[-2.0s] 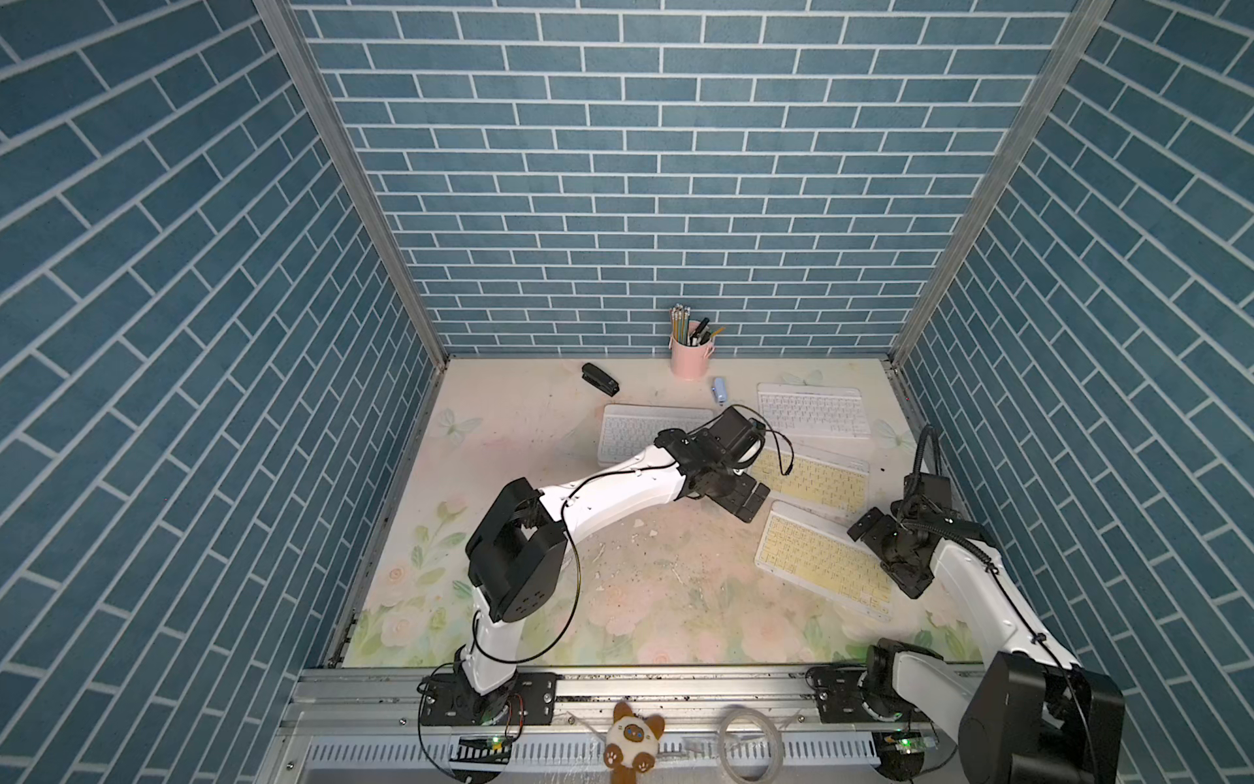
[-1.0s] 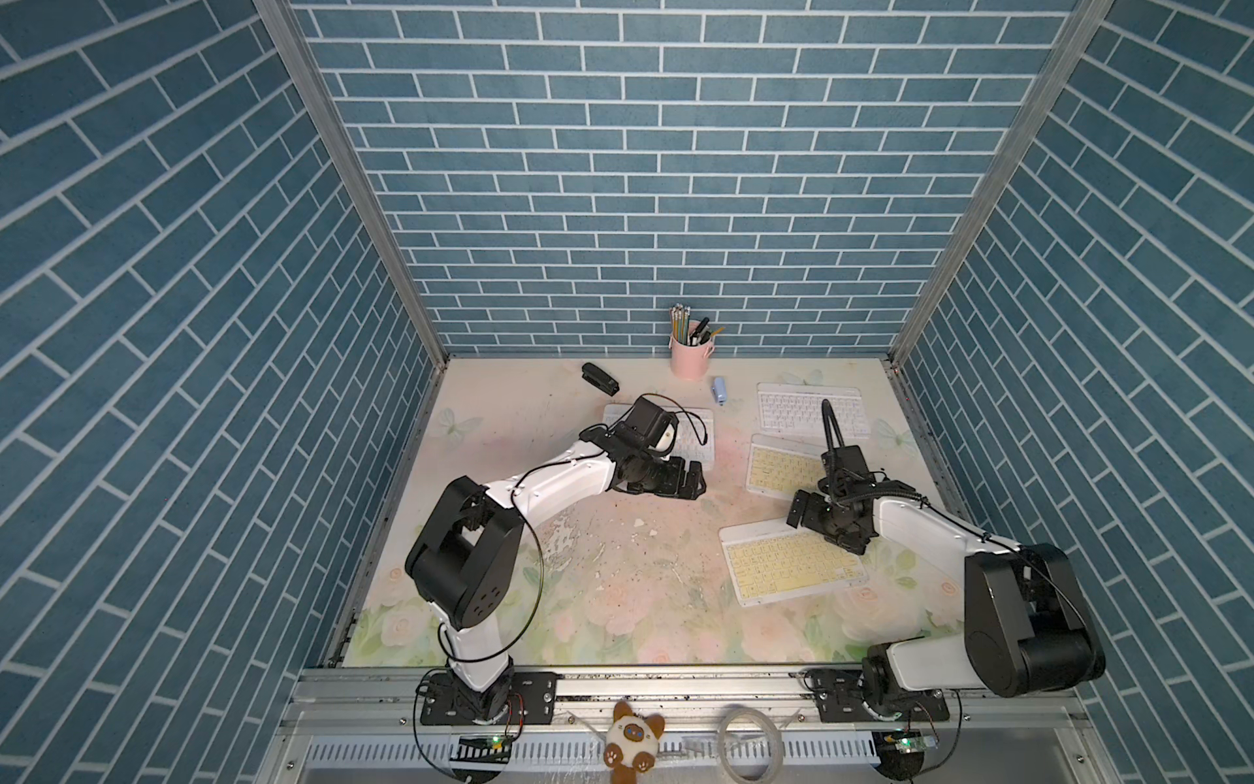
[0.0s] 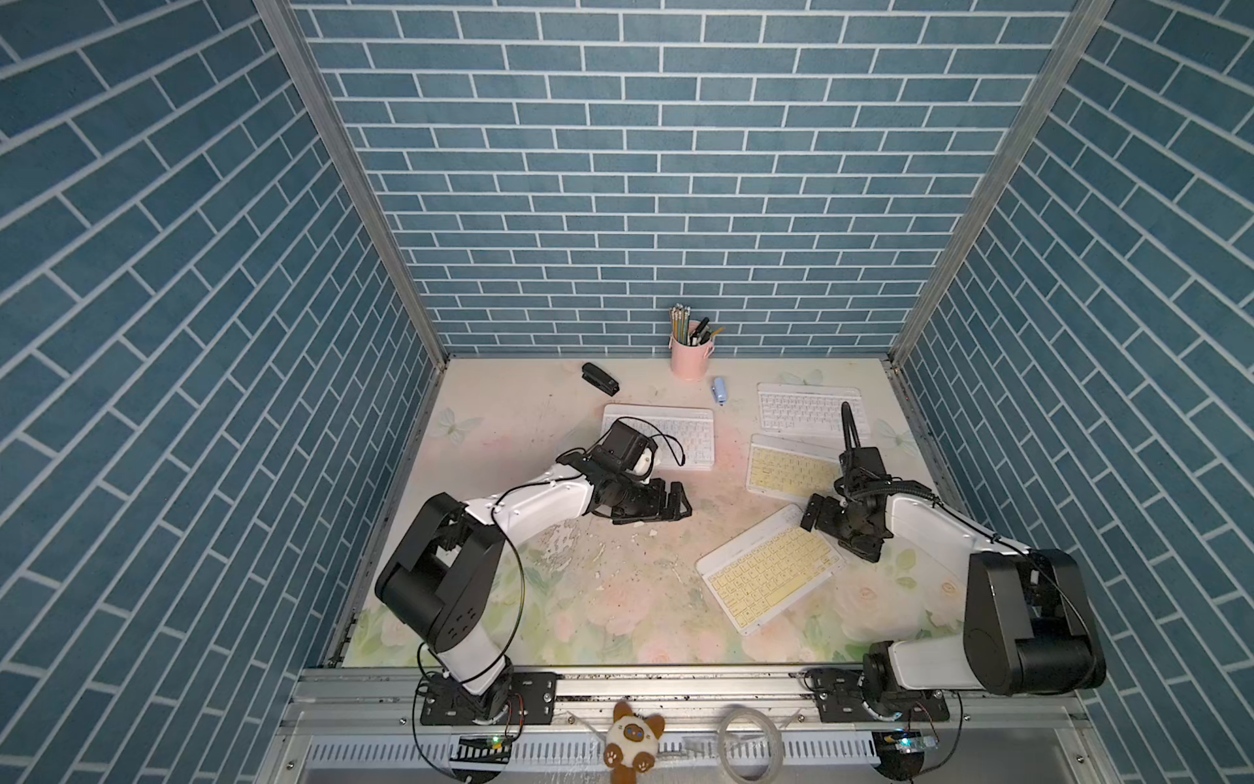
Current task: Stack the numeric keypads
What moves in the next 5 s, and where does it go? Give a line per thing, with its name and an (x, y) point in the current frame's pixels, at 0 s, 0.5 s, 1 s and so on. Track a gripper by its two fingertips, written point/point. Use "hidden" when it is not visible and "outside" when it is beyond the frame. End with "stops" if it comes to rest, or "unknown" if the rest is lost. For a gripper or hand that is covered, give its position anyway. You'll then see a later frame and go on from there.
yellow-keyed white keyboard: (768, 568) (758, 572) (737, 577) (715, 581) (694, 586) (694, 586) (685, 568) (671, 538) (660, 514) stops
robot's left gripper: (648, 515)/(689, 512) (650, 514)/(690, 508) (611, 516)/(649, 501) (605, 535)/(643, 517) (607, 533)/(644, 515) (604, 531)/(640, 512) (603, 531)/(639, 510) (565, 524)/(595, 493) (566, 513)/(600, 486) (577, 518)/(612, 494) (587, 513)/(620, 489)
robot's right gripper: (805, 526)/(850, 548) (779, 535)/(823, 555) (716, 522)/(757, 541) (739, 544)/(787, 554) (695, 597)/(743, 597) (688, 601)/(737, 600) (675, 625)/(724, 622) (606, 564)/(649, 568) (683, 527)/(722, 534) (721, 491)/(756, 508) (698, 472)/(727, 490)

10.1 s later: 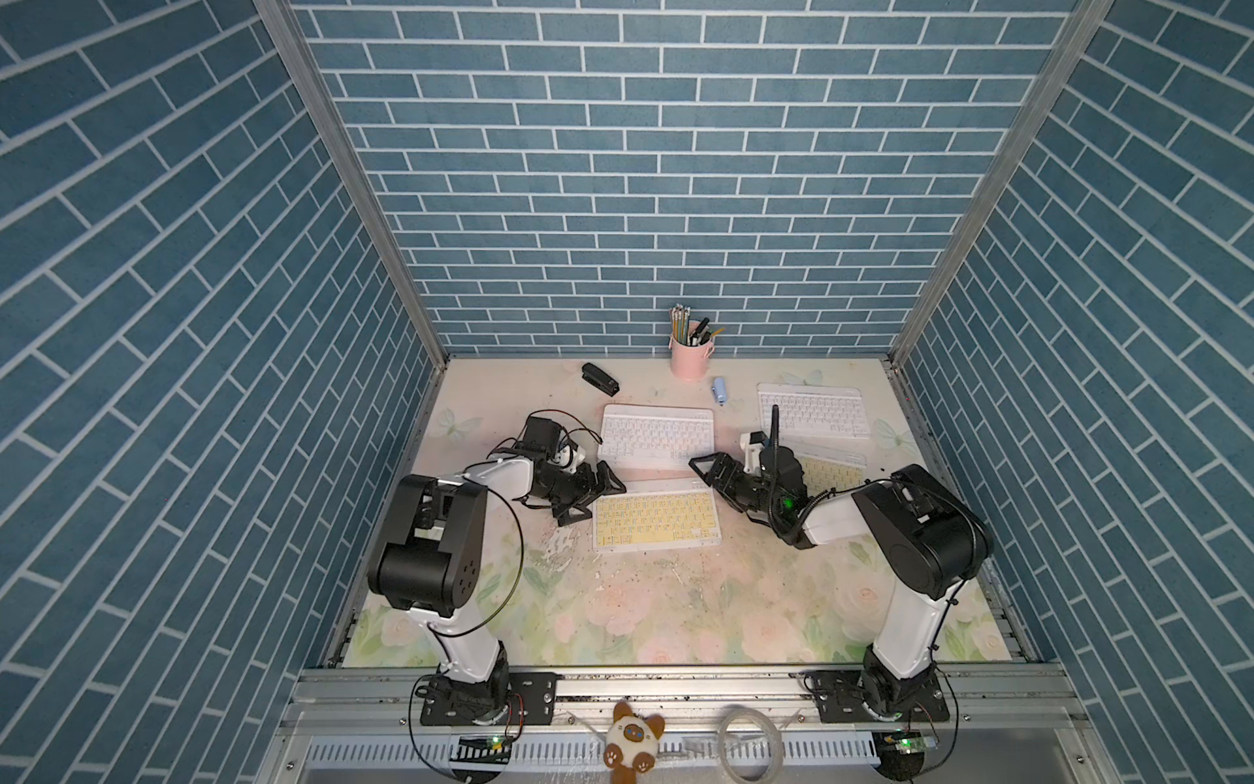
yellow-keyed white keyboard: (654, 514) (654, 514) (653, 510) (651, 506) (647, 506) (648, 507) (645, 511) (654, 508) (666, 505) (665, 465) (661, 427)
robot's left gripper: (592, 514)/(624, 491) (592, 514)/(624, 491) (592, 514)/(624, 491) (591, 515)/(624, 491) (589, 514)/(622, 491) (588, 514)/(622, 490) (586, 510)/(620, 487) (594, 513)/(627, 490) (591, 500)/(624, 476) (585, 461)/(618, 438) (587, 464)/(619, 440)
robot's right gripper: (691, 462)/(712, 482) (696, 465)/(714, 482) (693, 455)/(709, 468) (693, 441)/(706, 460) (693, 435)/(703, 456) (698, 436)/(705, 464) (683, 460)/(694, 486) (687, 485)/(691, 490) (704, 486)/(706, 487) (707, 418)/(708, 419) (701, 407)/(701, 408)

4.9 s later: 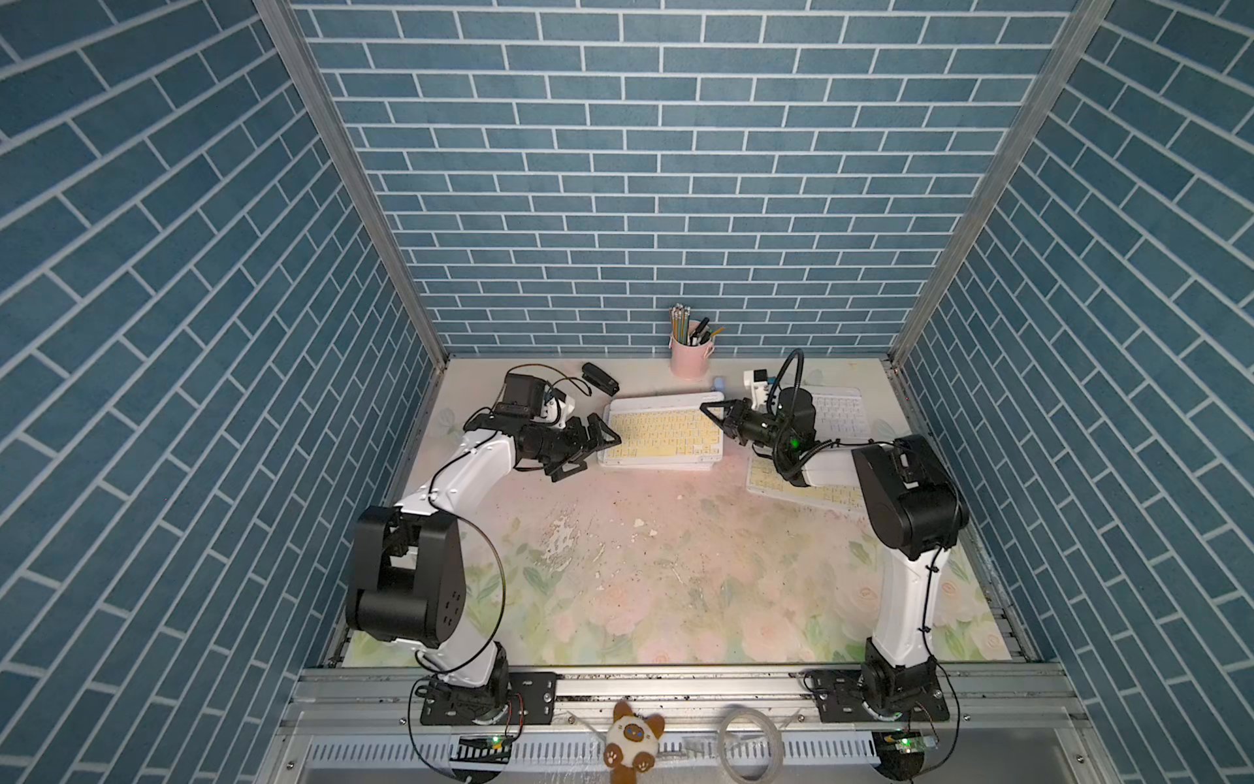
robot's left gripper: (587, 464)/(619, 440) (587, 467)/(619, 444) (587, 467)/(619, 445) (587, 469)/(620, 446) (589, 469)/(621, 446) (591, 469)/(623, 446) (592, 469)/(623, 446) (645, 453)/(682, 444) (700, 473)/(739, 469) stops
robot's right gripper: (701, 406)/(702, 407) (698, 405)/(699, 406) (701, 405)/(701, 407) (700, 416)/(704, 425) (703, 412)/(712, 419) (711, 422)/(722, 428) (710, 409)/(722, 415) (790, 423)/(821, 441) (843, 446)/(880, 469) (801, 435)/(840, 447) (792, 441)/(832, 451)

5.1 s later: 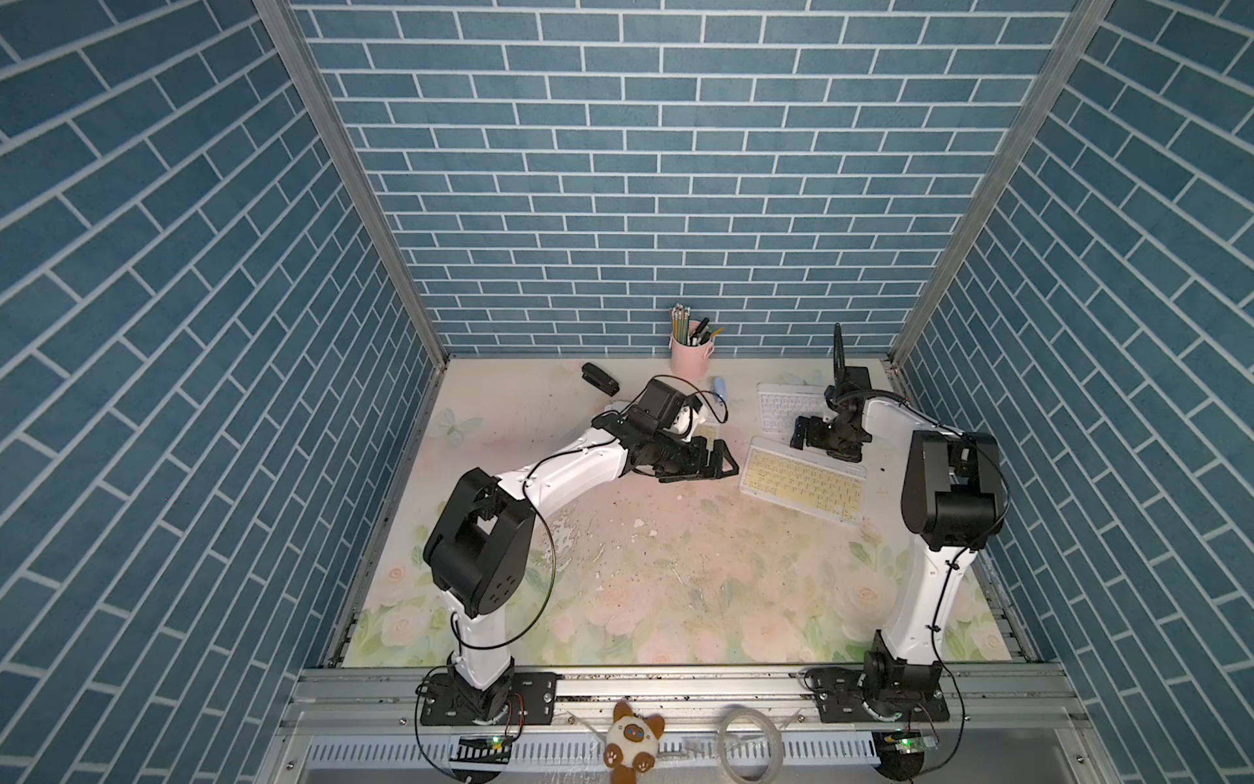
yellow-keyed white keyboard: (803, 480) (780, 504) (774, 512) (772, 515) (772, 515) (771, 515) (769, 515) (767, 515) (765, 515) (763, 512) (757, 509)
robot's left gripper: (697, 473)/(737, 470) (688, 474)/(728, 471) (680, 481)/(720, 477) (680, 492)/(721, 492) stops
robot's right gripper: (791, 446)/(831, 455) (764, 473)/(805, 475) (780, 479)/(824, 489) (827, 506)/(857, 543) (826, 490)/(844, 526) (827, 494)/(843, 529) (828, 491)/(841, 525) (826, 492)/(839, 525) (823, 489)/(835, 520) (819, 488)/(831, 516) (821, 478)/(832, 501)

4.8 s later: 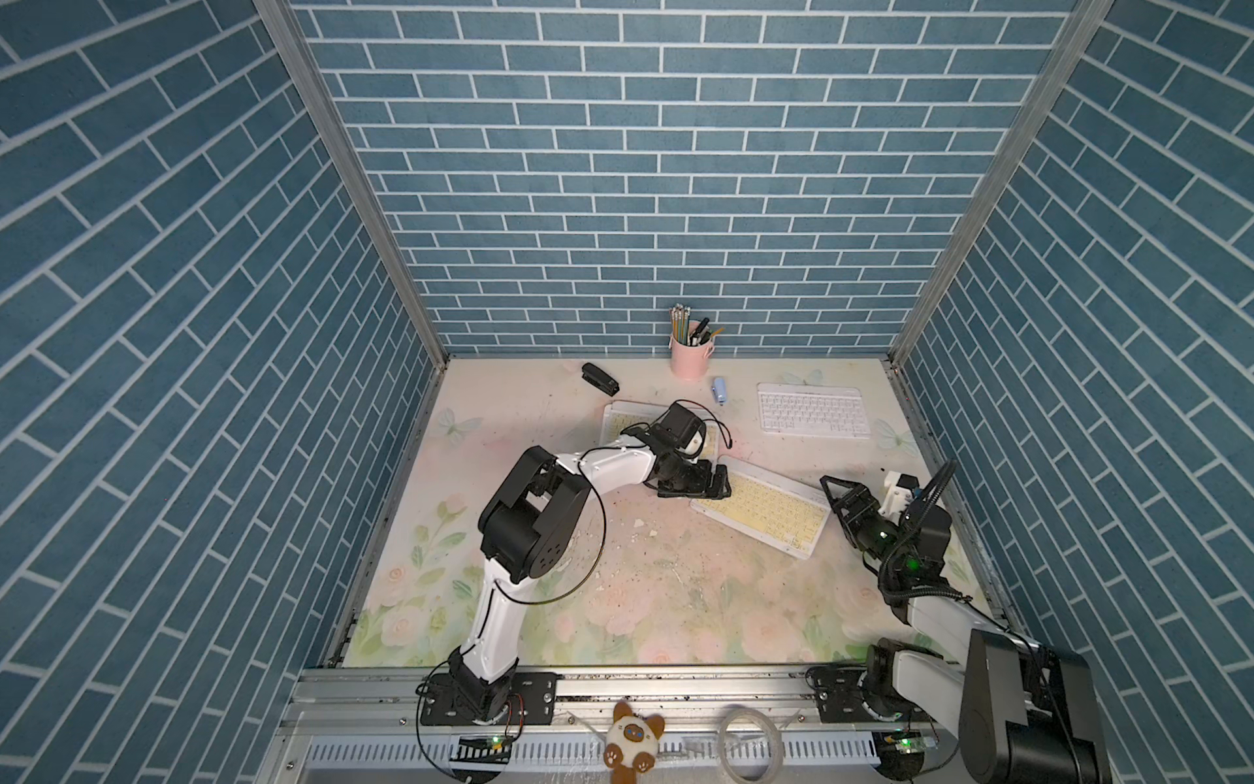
yellow-keyed white keyboard: (762, 508) (752, 508) (749, 498) (748, 491) (747, 486) (744, 485) (740, 485) (740, 468) (739, 451) (690, 406) (653, 408)
robot's left gripper: (688, 492)/(729, 493) (688, 492)/(729, 493) (689, 491)/(729, 493) (689, 491)/(730, 492) (689, 491)/(729, 491) (687, 489)/(727, 489) (683, 485)/(724, 486) (692, 490)/(731, 488) (642, 412)/(678, 400) (599, 427)/(632, 407) (592, 433)/(624, 413)
robot's right gripper: (823, 479)/(835, 502) (808, 473)/(820, 492) (805, 457)/(818, 473) (804, 441)/(816, 460) (805, 428)/(812, 450) (807, 432)/(811, 458) (787, 448)/(795, 472) (796, 471)/(798, 473) (787, 421)/(789, 423) (736, 381)/(737, 382) (697, 384)/(697, 385)

